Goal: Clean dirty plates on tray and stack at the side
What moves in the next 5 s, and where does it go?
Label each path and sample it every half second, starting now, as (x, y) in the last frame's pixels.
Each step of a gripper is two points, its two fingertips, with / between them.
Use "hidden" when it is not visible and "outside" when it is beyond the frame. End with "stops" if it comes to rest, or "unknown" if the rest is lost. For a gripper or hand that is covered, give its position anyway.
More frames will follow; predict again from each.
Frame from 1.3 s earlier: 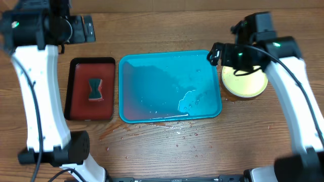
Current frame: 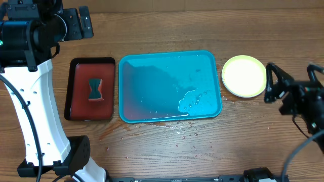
robot's left gripper: (50, 26)/(87, 21) (50, 26)/(87, 21) (50, 26)/(87, 22) (50, 27)/(87, 22) (50, 27)/(87, 22) (50, 27)/(87, 22) (23, 56)/(68, 49) (2, 109)/(56, 102) (28, 108)/(74, 103) (62, 108)/(97, 105) (72, 106)/(103, 104)
robot's right gripper: (267, 62)/(306, 64) (241, 72)/(271, 72) (230, 99)/(256, 94) (225, 105)/(250, 101) stops

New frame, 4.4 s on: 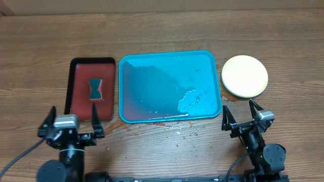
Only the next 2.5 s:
robot's left gripper: (58, 107)/(94, 104) (71, 107)/(102, 105) (79, 108)/(107, 106) stops

